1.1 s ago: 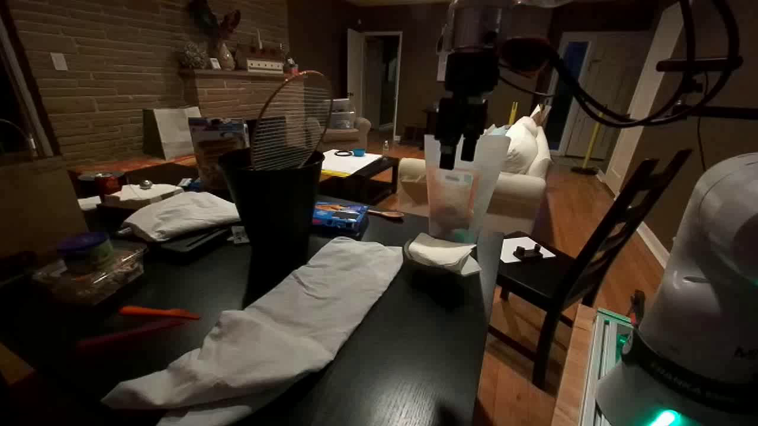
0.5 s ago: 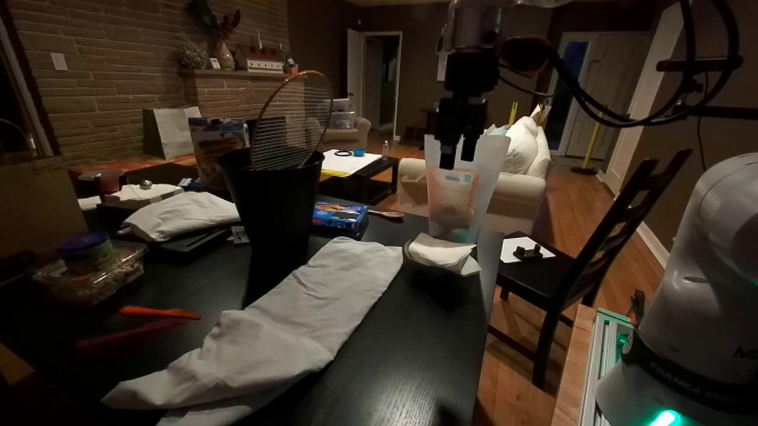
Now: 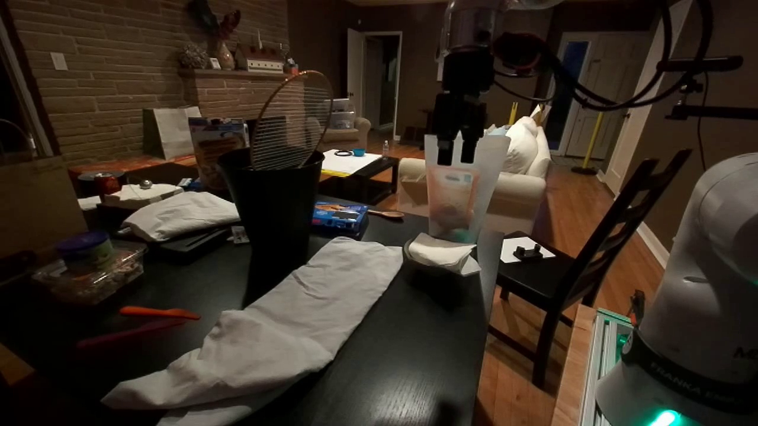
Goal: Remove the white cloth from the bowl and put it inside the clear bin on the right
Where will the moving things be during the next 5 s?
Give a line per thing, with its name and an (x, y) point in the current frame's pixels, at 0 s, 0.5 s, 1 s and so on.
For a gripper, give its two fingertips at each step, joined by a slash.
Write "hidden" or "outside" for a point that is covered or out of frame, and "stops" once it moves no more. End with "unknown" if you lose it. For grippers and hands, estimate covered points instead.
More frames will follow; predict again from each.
gripper: (467, 162)/(446, 165) (436, 150)/(404, 153) (434, 149)/(401, 152) (409, 151)/(361, 156) (390, 161)/(344, 169) (390, 162)/(344, 171) (420, 187)/(388, 200) (472, 211)/(442, 231) (475, 216)/(445, 236) (465, 238)/(437, 256) (462, 254)/(439, 270)

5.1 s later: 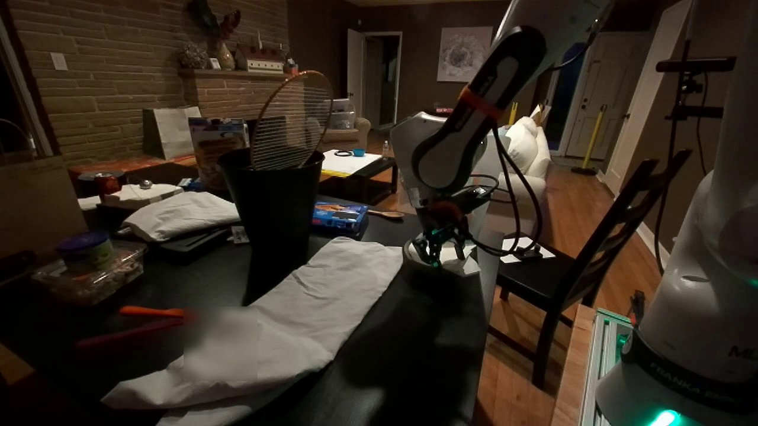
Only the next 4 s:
small white cloth: (444, 254) (439, 236) (434, 218) (437, 198) (454, 173) (472, 149) (479, 143) (483, 151) (488, 158)
gripper: (461, 257)/(441, 270) (454, 263)/(449, 266) (450, 240)/(449, 240) (454, 166)/(453, 166) (475, 76)/(475, 75) (475, 110)/(474, 110) (464, 125)/(464, 124) (471, 136)/(467, 132) (472, 114)/(453, 100)

